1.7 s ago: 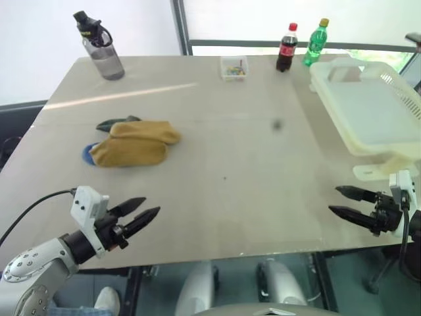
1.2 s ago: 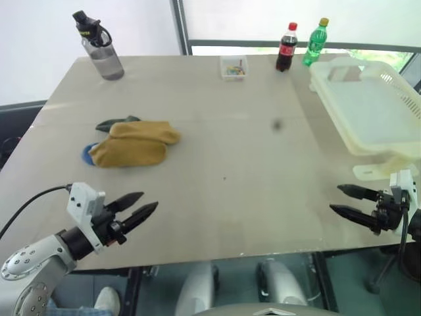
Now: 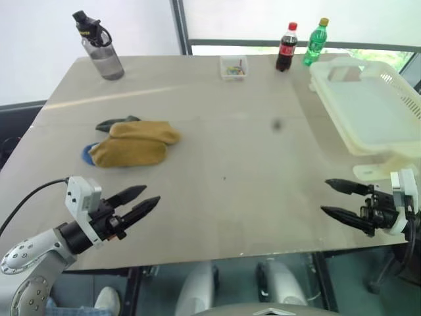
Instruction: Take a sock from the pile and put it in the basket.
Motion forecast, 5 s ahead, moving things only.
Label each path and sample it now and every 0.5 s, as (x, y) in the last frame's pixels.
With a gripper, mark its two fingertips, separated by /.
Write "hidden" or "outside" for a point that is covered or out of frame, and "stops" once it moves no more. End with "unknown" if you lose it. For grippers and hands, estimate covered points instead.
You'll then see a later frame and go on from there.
mustard yellow sock: (145, 131) (148, 130) (150, 129) (150, 129) (152, 129) (166, 133) (198, 147) (223, 162) (235, 166) (245, 166) (249, 166)
left gripper: (147, 186)/(160, 196) (160, 159)/(178, 165) (167, 138)/(187, 142) (165, 132)/(183, 135) (166, 134)/(179, 137) (179, 139)/(184, 141) (210, 154)/(214, 157) (241, 169)/(244, 171) (258, 166)/(266, 172) (275, 156)/(291, 166) (242, 150)/(259, 161)
right gripper: (325, 181)/(320, 207) (321, 176)/(316, 202) (318, 173)/(313, 199) (319, 173)/(312, 199) (319, 172)/(311, 198) (318, 172)/(310, 198) (318, 172)/(310, 198) (318, 173)/(310, 198) (318, 172)/(310, 198) (318, 171)/(310, 196) (315, 170)/(307, 195)

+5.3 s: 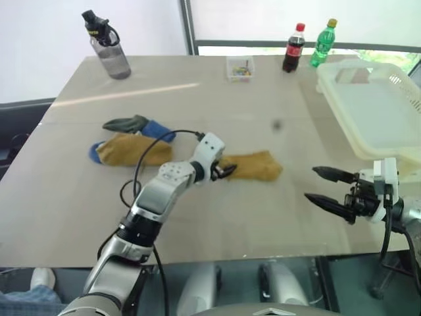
mustard yellow sock: (250, 167) (252, 185) (256, 189) (261, 188) (266, 188) stops
mustard yellow sock: (132, 151) (132, 151) (132, 151) (130, 152) (129, 152) (129, 152) (129, 152) (129, 152) (129, 152) (129, 152) (140, 153)
left gripper: (221, 157)/(237, 166) (222, 171)/(237, 184) (226, 178)/(244, 189) (230, 182)/(248, 192) (230, 182)/(248, 192) (214, 163)/(232, 172) (186, 151)/(206, 158) (173, 153)/(193, 158) (165, 154)/(184, 158) (160, 155)/(176, 158) (171, 158)/(175, 159)
right gripper: (312, 169)/(305, 194) (299, 172)/(290, 196) (282, 184)/(274, 208) (280, 181)/(271, 205) (288, 177)/(278, 200) (295, 167)/(285, 191) (300, 162)/(291, 185) (298, 156)/(289, 183) stops

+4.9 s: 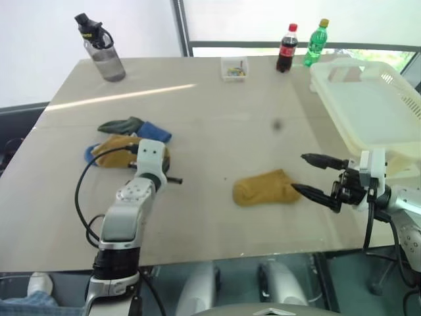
mustard yellow sock: (130, 152) (180, 156) (229, 158) (243, 144) (214, 152) (194, 162) (185, 171) (216, 170) (243, 164) (245, 162) (246, 160)
left gripper: (161, 157)/(166, 158) (209, 161)/(214, 163) (257, 167)/(261, 169) (248, 127)/(251, 129) (189, 153)/(191, 155) (170, 170)/(172, 172) (156, 180)/(158, 182) (186, 179)/(188, 181) (215, 174)/(217, 176) (216, 170)/(218, 171) (217, 166)/(220, 168)
right gripper: (301, 156)/(291, 185) (301, 157)/(291, 185) (302, 158)/(291, 186) (303, 161)/(291, 188) (302, 161)/(290, 188) (301, 161)/(289, 188) (301, 161)/(290, 188) (302, 162)/(290, 188) (296, 161)/(285, 183) (283, 160)/(274, 170) (275, 158)/(269, 161)

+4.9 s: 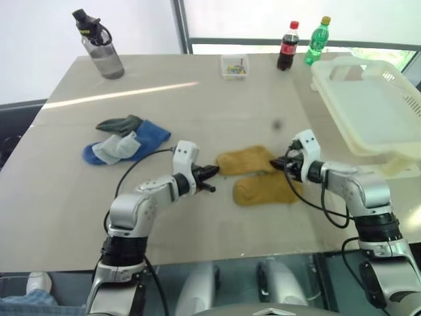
mustard yellow sock: (247, 161) (245, 160) (253, 165) (264, 173) (269, 181) (270, 186) (268, 187) (268, 188) (271, 191) stops
left gripper: (218, 167)/(220, 169) (216, 165)/(219, 167) (226, 163)/(228, 166) (234, 173)/(236, 175) (234, 185)/(236, 187) (233, 195)/(235, 197) (233, 200)/(235, 202) (234, 199)/(236, 201) (235, 198)/(237, 201) stops
right gripper: (276, 159)/(269, 162) (271, 153)/(267, 155) (276, 158)/(273, 161) (289, 164)/(285, 166) (299, 168)/(295, 171) (303, 172)/(299, 174) (300, 175)/(297, 177) (300, 179)/(297, 181) (305, 186)/(298, 190) (296, 186)/(287, 195) (287, 187)/(278, 197)

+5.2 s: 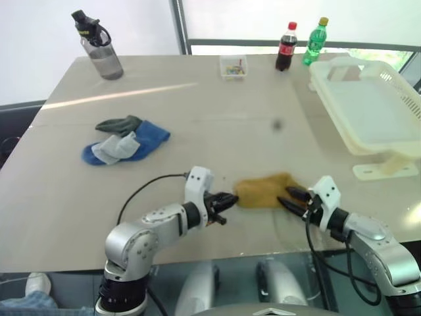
mustard yellow sock: (270, 192) (270, 192) (272, 192) (275, 190) (279, 190) (282, 190) (284, 190) (285, 189) (287, 191) stops
mustard yellow sock: (269, 191) (269, 191) (271, 190) (273, 189) (277, 188) (281, 188) (283, 189) (285, 188) (287, 190) stops
left gripper: (234, 195)/(239, 197) (231, 192)/(234, 194) (241, 187)/(245, 189) (255, 183)/(259, 185) (269, 180)/(272, 182) (275, 177)/(278, 179) (280, 180)/(283, 182) (283, 180)/(285, 182) (286, 181)/(289, 183) stops
right gripper: (285, 188)/(277, 197) (284, 188)/(276, 197) (284, 188)/(275, 197) (282, 188)/(273, 197) (281, 188)/(273, 197) (281, 188)/(274, 198) (282, 188)/(274, 199) (287, 190)/(278, 199) (316, 184)/(304, 197) (322, 169)/(302, 186) (303, 173)/(284, 190)

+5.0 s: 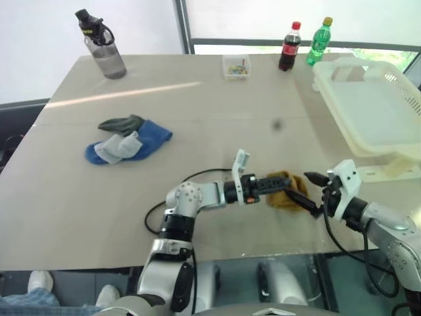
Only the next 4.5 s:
mustard yellow sock: (287, 192) (287, 192) (284, 192) (294, 177) (328, 143) (362, 109) (387, 103) (392, 118) (395, 122) (396, 122)
mustard yellow sock: (287, 191) (287, 192) (284, 191) (295, 177) (329, 142) (363, 108) (387, 102) (392, 118) (395, 122) (396, 122)
left gripper: (289, 180)/(291, 182) (287, 178)/(290, 180) (266, 175)/(272, 182) (247, 166)/(256, 180) (244, 146)/(254, 162) (241, 126)/(251, 144) (241, 117)/(251, 135) (240, 118)/(250, 135) (222, 131)/(233, 147) (198, 150)/(210, 165)
right gripper: (303, 173)/(284, 190) (304, 184)/(284, 194) (297, 186)/(284, 192) (302, 176)/(295, 178) (335, 142)/(329, 145) (367, 108)/(363, 111) (393, 98)/(389, 102) (400, 100)/(400, 107) (368, 120)/(369, 132) (321, 163)/(314, 176)

